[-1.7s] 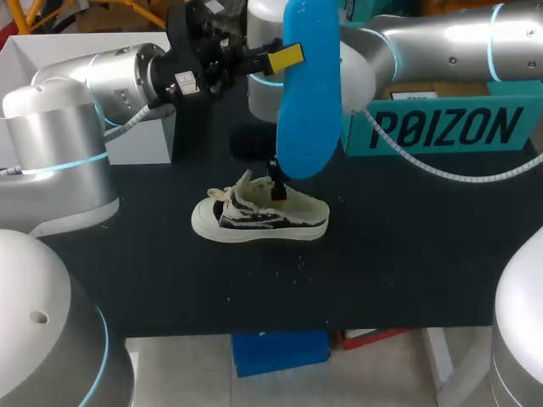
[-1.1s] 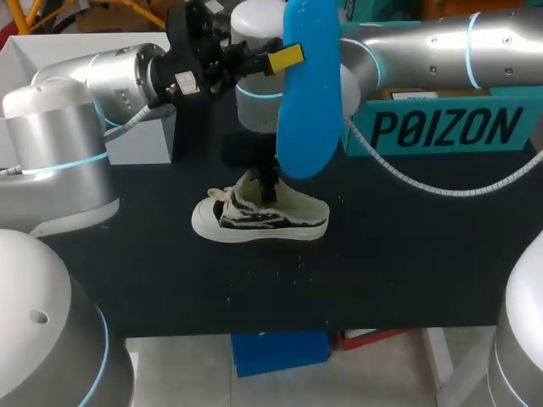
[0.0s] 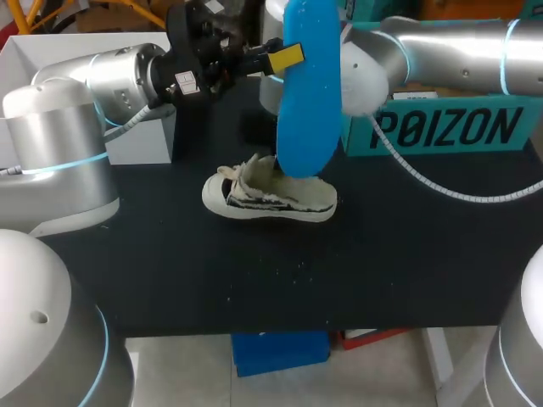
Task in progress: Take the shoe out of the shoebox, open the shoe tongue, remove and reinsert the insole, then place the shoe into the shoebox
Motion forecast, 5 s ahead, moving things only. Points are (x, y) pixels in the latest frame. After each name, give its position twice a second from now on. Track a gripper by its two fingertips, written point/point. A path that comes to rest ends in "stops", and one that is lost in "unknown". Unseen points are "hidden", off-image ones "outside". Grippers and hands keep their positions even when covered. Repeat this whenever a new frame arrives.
black and cream canvas shoe: (269, 192) (287, 164) (294, 159) (290, 172) (288, 184) stops
robot's right gripper: (276, 181)/(276, 181) (312, 137)/(312, 137) (309, 153)/(309, 152) (307, 175)/(307, 175) (302, 192)/(302, 192) (286, 173)/(314, 178) (281, 135)/(322, 148) (289, 132)/(325, 151) (304, 123)/(330, 150) (303, 118)/(321, 148) (312, 111)/(323, 143)

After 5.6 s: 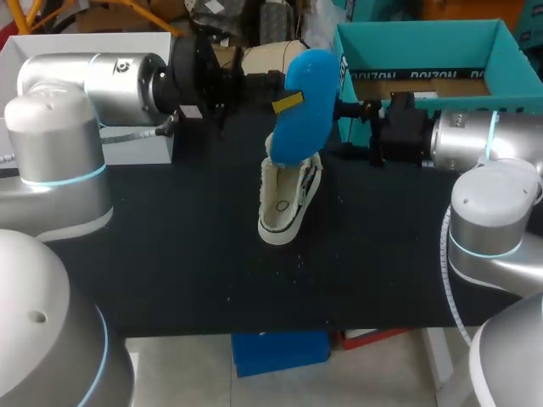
white and blue insole: (305, 107) (310, 102) (302, 144) (304, 169) (300, 188) (294, 207) (284, 201) (271, 178) (269, 154) (273, 152) (273, 152)
robot's left gripper: (303, 87)/(303, 90) (308, 89)/(307, 93) (299, 162)/(298, 165) (296, 178)/(296, 182) (289, 240)/(288, 242) (286, 242)/(286, 244) (269, 255)/(269, 256) (258, 221)/(258, 222) (264, 182)/(263, 184) stops
robot's right gripper: (316, 113)/(324, 144) (316, 113)/(324, 144) (316, 113)/(324, 144) (316, 113)/(324, 144) (316, 113)/(324, 144) (316, 113)/(324, 144) (316, 113)/(324, 144) (316, 113)/(324, 144) (316, 113)/(324, 144) (308, 120)/(314, 151) (294, 126)/(301, 148)

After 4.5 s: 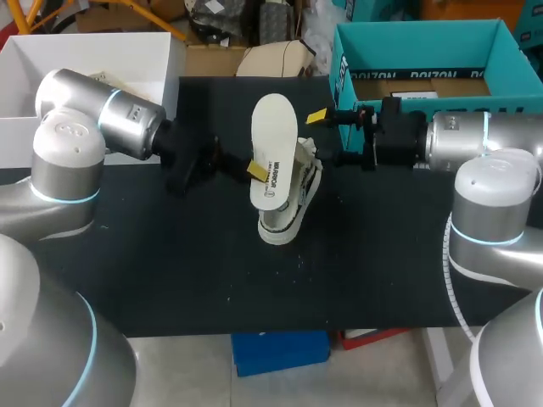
robot's left gripper: (266, 179)/(266, 180) (266, 179)/(265, 180) (266, 179)/(265, 180) (266, 179)/(265, 180) (266, 179)/(265, 180) (256, 173)/(246, 187) (262, 150)/(229, 171) (274, 155)/(228, 165) (285, 158)/(234, 157) (283, 163)/(234, 150) (281, 164)/(237, 147)
robot's right gripper: (308, 120)/(314, 151) (294, 126)/(301, 148) (279, 135)/(285, 152) (272, 137)/(277, 150) (271, 141)/(272, 143) stops

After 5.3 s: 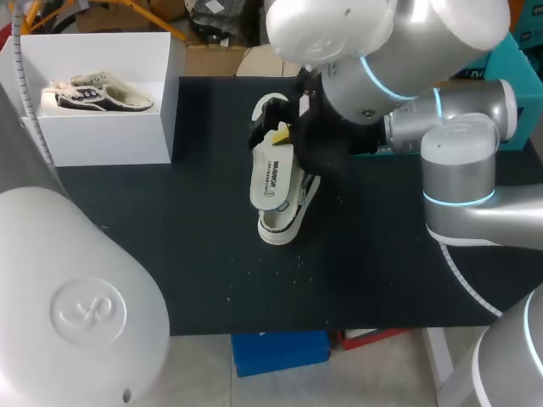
robot's left gripper: (297, 158)/(251, 146) (281, 159)/(233, 153) (279, 154)/(229, 151) (288, 153)/(237, 150) (288, 141)/(238, 143) (287, 114)/(239, 119) (289, 88)/(244, 94) (299, 71)/(256, 77) (308, 86)/(264, 92) (305, 125)/(257, 131) (294, 163)/(244, 171)

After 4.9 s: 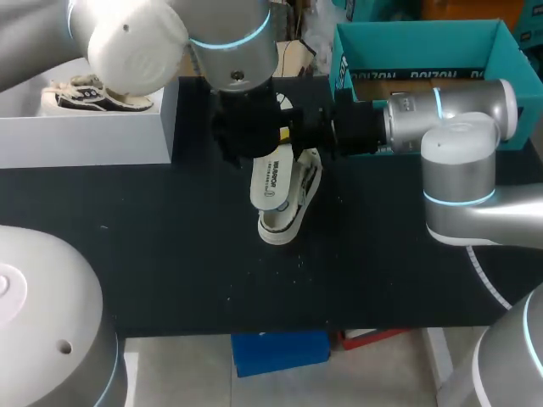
white and blue insole: (273, 152) (273, 152) (273, 152) (273, 152) (273, 152) (273, 152) (273, 152) (273, 152) (274, 152) (273, 154) (264, 165)
robot's left gripper: (295, 158)/(246, 166) (284, 158)/(236, 170) (262, 158)/(221, 177) (251, 156)/(225, 181) (234, 160)/(222, 186) (229, 158)/(225, 181) (238, 146)/(240, 170) (267, 151)/(268, 164) (279, 149)/(280, 159) (280, 154)/(280, 156) (272, 161)/(272, 163)
robot's right gripper: (271, 141)/(272, 143) (271, 141)/(272, 143) (271, 141)/(272, 143) (271, 141)/(272, 143) (271, 141)/(272, 143) (271, 141)/(272, 143) (271, 141)/(272, 143) (271, 141)/(272, 143) (272, 141)/(272, 142) (272, 141)/(272, 143) (291, 118)/(301, 139)

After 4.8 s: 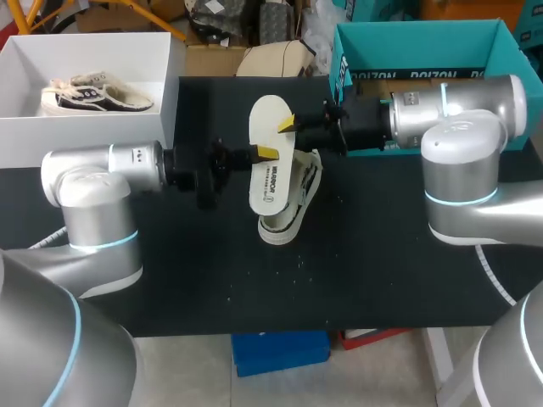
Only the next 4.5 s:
white and blue insole: (271, 155) (252, 181) (236, 209) (235, 214) (234, 220) (235, 227) (235, 232) (239, 233) (252, 221) (265, 208)
robot's left gripper: (277, 156)/(277, 158) (259, 180)/(258, 183) (244, 209)/(242, 211) (251, 218)/(250, 220) (244, 221)/(243, 223) (244, 227)/(243, 230) (245, 239)/(243, 241) (245, 235)/(243, 237) (259, 219)/(257, 221) (273, 207)/(271, 209)
robot's right gripper: (277, 130)/(282, 141) (313, 124)/(333, 154) (328, 136)/(354, 165) (330, 153)/(362, 171) (342, 176)/(377, 181) (340, 192)/(377, 185) (349, 205)/(387, 193) stops

